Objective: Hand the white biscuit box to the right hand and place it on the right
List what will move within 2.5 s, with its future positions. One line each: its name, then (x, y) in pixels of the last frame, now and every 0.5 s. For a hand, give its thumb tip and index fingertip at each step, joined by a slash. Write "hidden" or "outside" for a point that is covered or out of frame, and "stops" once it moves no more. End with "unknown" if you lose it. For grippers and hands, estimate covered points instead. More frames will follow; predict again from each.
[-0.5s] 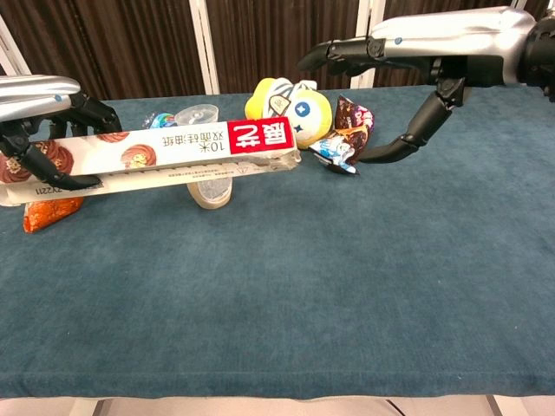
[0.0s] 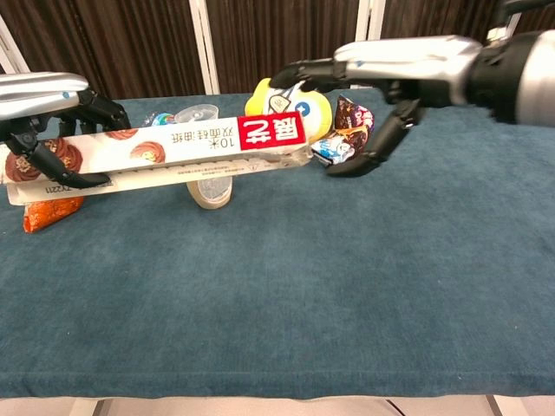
long white biscuit box: (157, 158) (169, 157) (172, 153) (186, 131) (293, 120) (416, 166)
left hand: (110, 179)/(129, 133) (119, 180)/(137, 132) (122, 178)/(139, 128) (106, 166)/(144, 87) outside outside
right hand: (326, 172)/(269, 85) (292, 159)/(259, 108) (281, 145)/(261, 110) (294, 119)/(278, 85) (393, 118)/(379, 82) (503, 171)/(489, 139)

